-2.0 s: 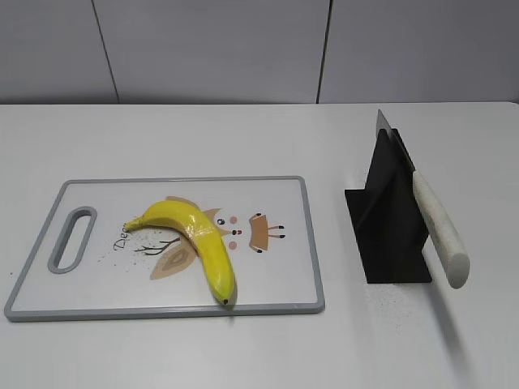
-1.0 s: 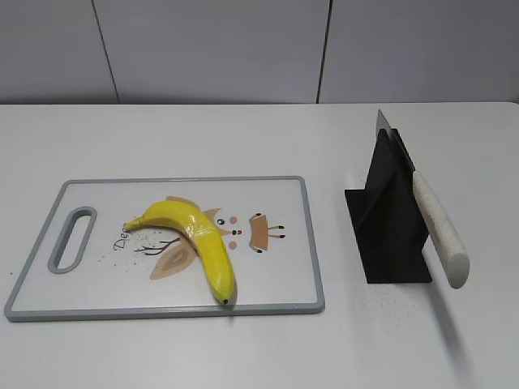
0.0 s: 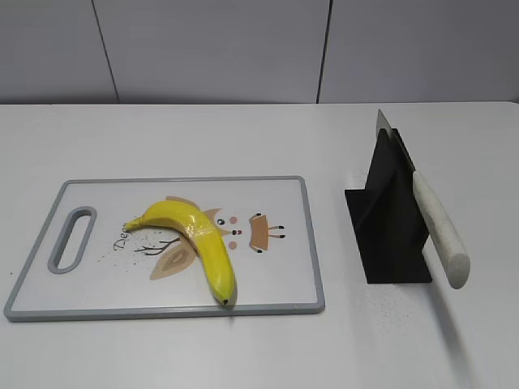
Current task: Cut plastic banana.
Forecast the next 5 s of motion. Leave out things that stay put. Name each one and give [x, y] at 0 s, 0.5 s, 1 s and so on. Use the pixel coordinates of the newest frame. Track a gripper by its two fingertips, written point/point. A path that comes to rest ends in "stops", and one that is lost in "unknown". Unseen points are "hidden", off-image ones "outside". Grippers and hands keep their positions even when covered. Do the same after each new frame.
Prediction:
white-handled kitchen knife: [417, 190] [417, 190] [417, 190] [421, 184] [443, 158] [445, 103] [377, 85] [284, 113] [237, 139] [227, 142] [230, 192]
robot's left gripper: outside outside outside outside outside outside outside [6, 78]/[21, 129] [118, 110]/[116, 155] [135, 152]/[135, 154] [153, 221]/[153, 222]
robot's right gripper: outside outside [422, 218]/[483, 217] [417, 254]/[449, 255] [433, 231]/[450, 233] [486, 175]/[504, 174] [431, 128]/[441, 120] [351, 142]/[350, 132] [325, 147]/[322, 137] [309, 153]/[306, 143] [305, 209]/[303, 201]

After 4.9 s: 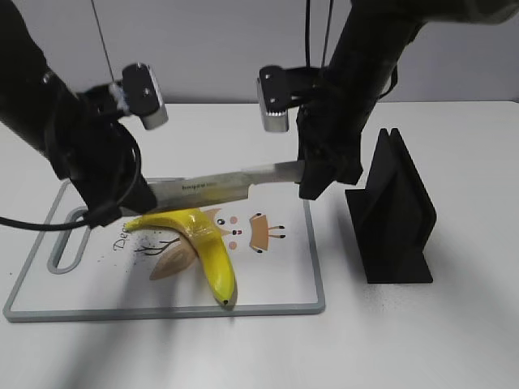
white-handled kitchen knife: [230, 186] [229, 215] [227, 157] [231, 140] [253, 121] [297, 106] [346, 95] [414, 121] [443, 148] [428, 172] [417, 189]
robot's left gripper: [151, 204]/[151, 205] [157, 237]/[157, 239] [140, 176]/[140, 176] [138, 153]/[138, 159] [137, 78]/[153, 123] outside/[37, 86] outside outside stops
robot's right gripper: [307, 194]/[305, 185] [302, 222]/[300, 213] [311, 156]/[309, 146] [315, 137]/[312, 127] [320, 135]/[319, 125] [334, 130]/[343, 124] [361, 130]/[376, 129] [441, 150]/[459, 151] [452, 192]/[469, 193] [436, 217]/[453, 217] [406, 229]/[455, 231]

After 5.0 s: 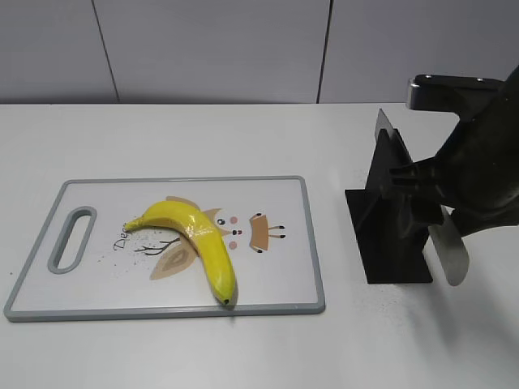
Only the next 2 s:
robot's right gripper: [410, 229]/[452, 232] [474, 260]/outside outside outside outside

